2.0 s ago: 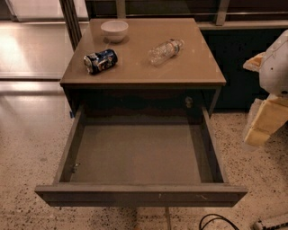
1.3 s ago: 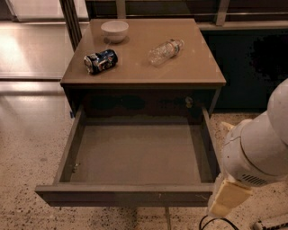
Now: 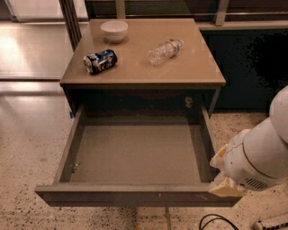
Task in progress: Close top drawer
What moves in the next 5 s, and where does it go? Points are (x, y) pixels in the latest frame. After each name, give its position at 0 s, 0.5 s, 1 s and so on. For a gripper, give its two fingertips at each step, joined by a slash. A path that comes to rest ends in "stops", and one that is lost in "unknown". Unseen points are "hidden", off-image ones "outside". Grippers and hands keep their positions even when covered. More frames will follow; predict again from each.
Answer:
grey top drawer: (142, 156) (142, 156) (142, 156) (142, 156) (142, 156) (142, 156) (142, 156) (142, 154) (142, 153) (142, 150) (142, 148)
robot gripper: (210, 190)/(211, 164) (210, 179)/(210, 173) (209, 180)/(209, 175) (208, 185)/(208, 179) (203, 197)/(203, 192) (198, 207)/(198, 202) (196, 212)/(196, 207) (192, 207)/(191, 202) (187, 202)/(187, 197) (187, 196)/(186, 191) (189, 194)/(189, 189)

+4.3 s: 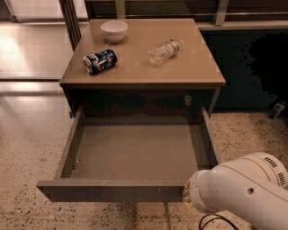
grey top drawer: (142, 152) (142, 148) (142, 148) (142, 141) (142, 129) (142, 129) (142, 117) (142, 117) (142, 115) (142, 111) (142, 104)
robot gripper: (184, 199)/(184, 194) (189, 194)/(189, 189) (189, 194)/(189, 189) (191, 185)/(191, 180) (189, 172)/(189, 168) (188, 170)/(187, 166) (181, 161)/(181, 157) (180, 159)/(180, 155) (178, 154)/(178, 150) (176, 148)/(176, 144) (175, 142)/(175, 138)

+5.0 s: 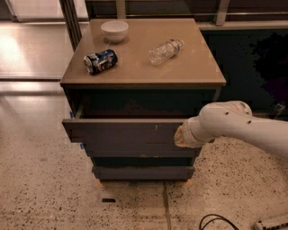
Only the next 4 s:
grey top drawer: (142, 104) (142, 103) (142, 100) (142, 96) (142, 93) stops
robot gripper: (175, 142)/(175, 138) (174, 138)/(174, 134) (172, 133)/(172, 129) (171, 128)/(170, 124) (169, 122)/(168, 118) (173, 121)/(172, 117) (182, 119)/(181, 115) stops

